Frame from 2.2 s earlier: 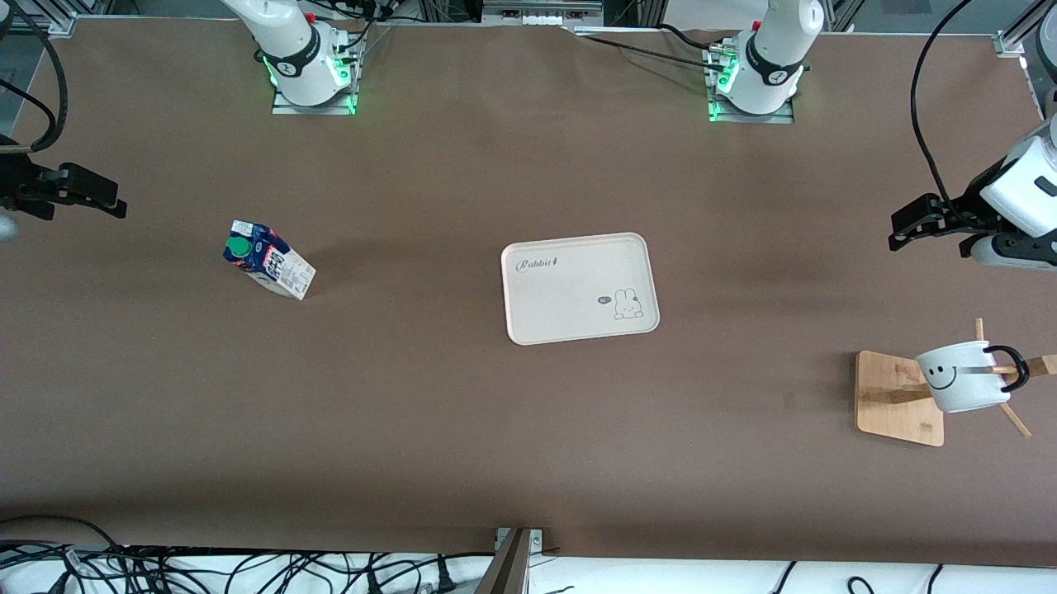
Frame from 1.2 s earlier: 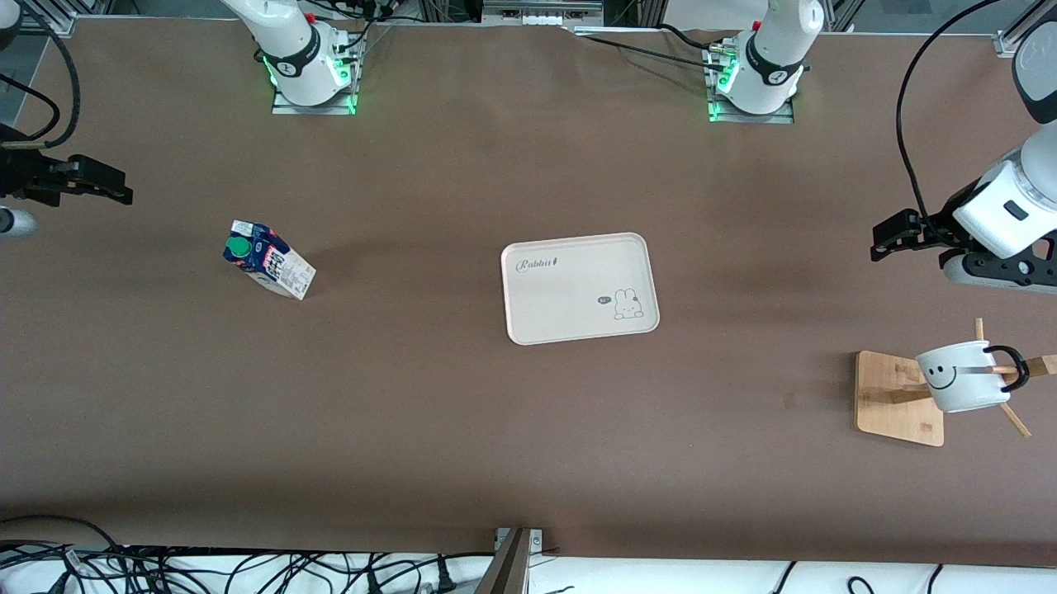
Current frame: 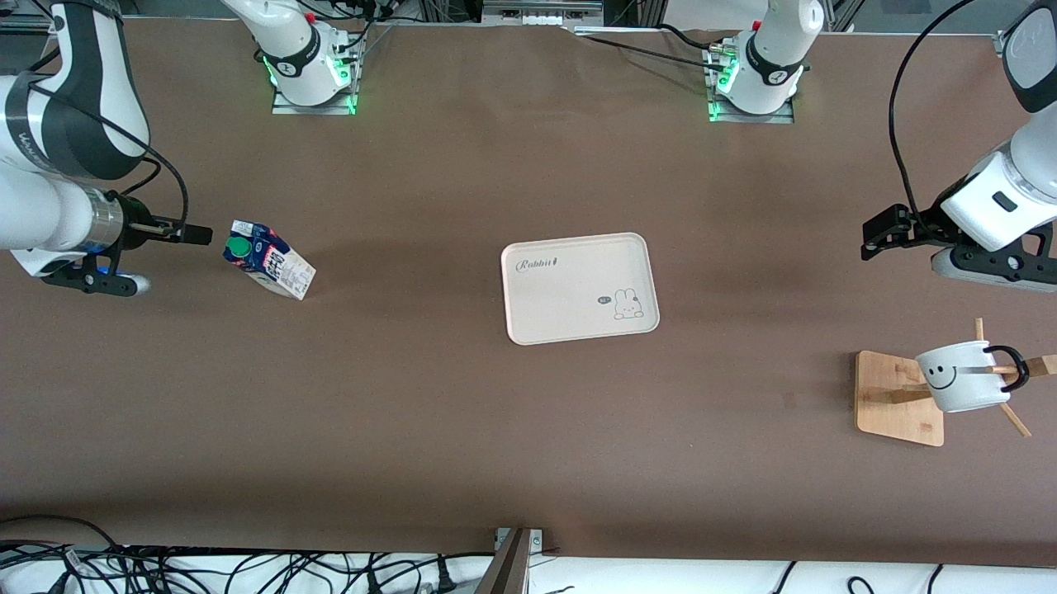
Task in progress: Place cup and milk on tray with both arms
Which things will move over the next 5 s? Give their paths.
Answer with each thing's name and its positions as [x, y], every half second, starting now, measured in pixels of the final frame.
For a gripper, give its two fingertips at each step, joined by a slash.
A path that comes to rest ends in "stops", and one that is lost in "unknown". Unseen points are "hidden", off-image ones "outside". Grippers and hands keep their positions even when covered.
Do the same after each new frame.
blue and white milk carton: [271, 261] [271, 261] [271, 261] [271, 261] [269, 260] [268, 258] [267, 257] [264, 261] [262, 264] [282, 269] [326, 273]
robot's right gripper: [154, 226]/[207, 236] [187, 233]/[237, 245] [211, 236]/[260, 247] [213, 234]/[261, 246] [216, 224]/[263, 236] [206, 220]/[253, 231] [211, 232]/[258, 242] [241, 239]/[264, 244] [236, 247]/[258, 251] [236, 255]/[260, 258] [297, 246]/[324, 249]

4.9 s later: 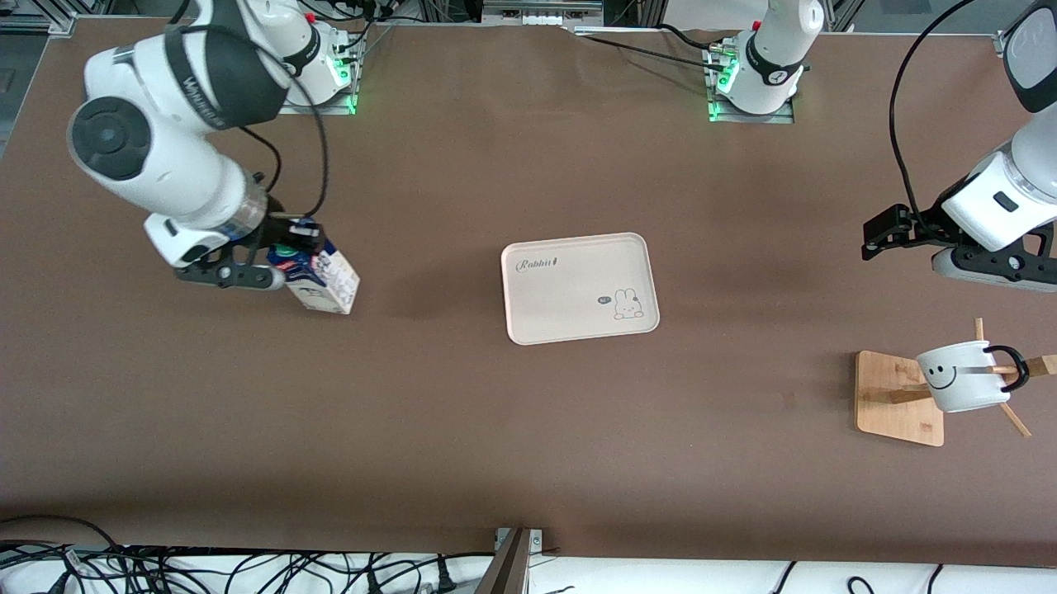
blue and white milk carton: [317, 274] [399, 268] [458, 265] [498, 257] [518, 254] [523, 259] stops
robot's left gripper: [866, 254]/[930, 264] [867, 254]/[931, 264] [856, 255]/[916, 266] [838, 266]/[892, 276] [836, 276]/[893, 274] [826, 288]/[890, 279] [852, 320]/[908, 311] [879, 326]/[931, 315] [891, 362]/[943, 353] [902, 374]/[937, 369] [898, 370]/[931, 366]
robot's right gripper: [286, 248]/[313, 251] [383, 237]/[411, 238] [436, 239]/[464, 238] [477, 234]/[504, 232] [503, 228]/[529, 225] [505, 246]/[531, 244] [519, 244]/[544, 241] [514, 248]/[539, 245] [515, 249]/[540, 247] [515, 249]/[542, 247] [507, 249]/[554, 247]

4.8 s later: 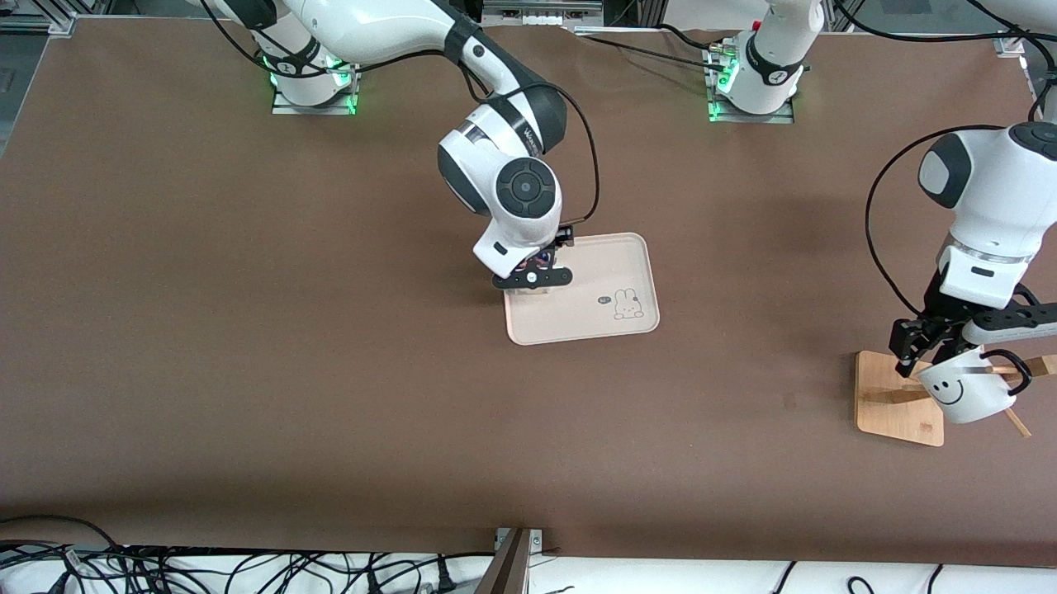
white smiley mug: [971, 384] [969, 378] [969, 375] [965, 375] [953, 375] [939, 360] [923, 333] [907, 309] [868, 267] [793, 242] [736, 246]
robot's left gripper: [902, 373]/[936, 368] [895, 364]/[927, 360] [906, 363]/[932, 359] [925, 361]/[929, 361] [913, 363]/[917, 363] [888, 335]/[892, 335] [869, 293]/[874, 293] [871, 279]/[876, 279] [843, 237]/[848, 237] [781, 209]/[785, 209] [691, 232]/[695, 231]
robot's right gripper: [507, 249]/[551, 247] [510, 248]/[558, 246] [492, 240]/[544, 240] [426, 218]/[484, 226] [293, 209]/[353, 221] [185, 205]/[244, 221] [99, 217]/[161, 224] [62, 211]/[132, 219] [29, 213]/[100, 220] [23, 213]/[93, 218] [29, 224]/[103, 224]

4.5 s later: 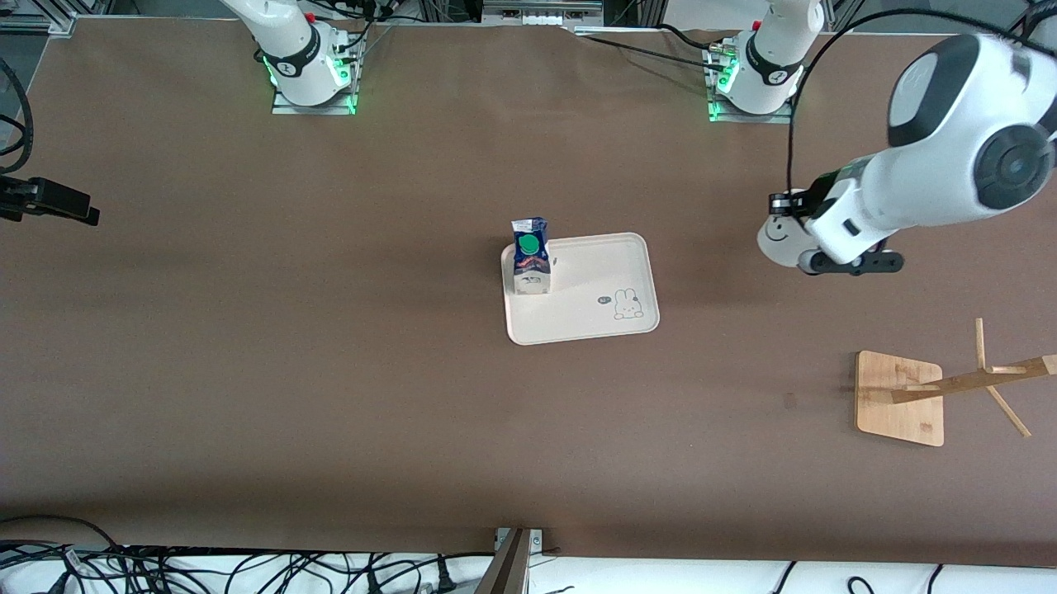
white smiley mug: [791, 241] [734, 247] [677, 252] [628, 258] [631, 265] stops
robot's left gripper: [778, 210]/[783, 210] [688, 233]/[692, 232] [620, 251]/[623, 250] [603, 251]/[606, 250] [603, 278]/[627, 273] [606, 276]/[651, 269] [681, 286]/[735, 290] [841, 283]/[906, 293] [865, 261]/[927, 265] [856, 226]/[917, 229] [854, 230]/[915, 234]
robot's right gripper: [23, 214]/[94, 218] [28, 225]/[103, 225] [26, 226]/[101, 225] [28, 212]/[102, 211] [41, 208]/[114, 206] [51, 210]/[123, 206] [46, 209]/[119, 203] [44, 206]/[117, 201] [34, 204]/[101, 202] stops

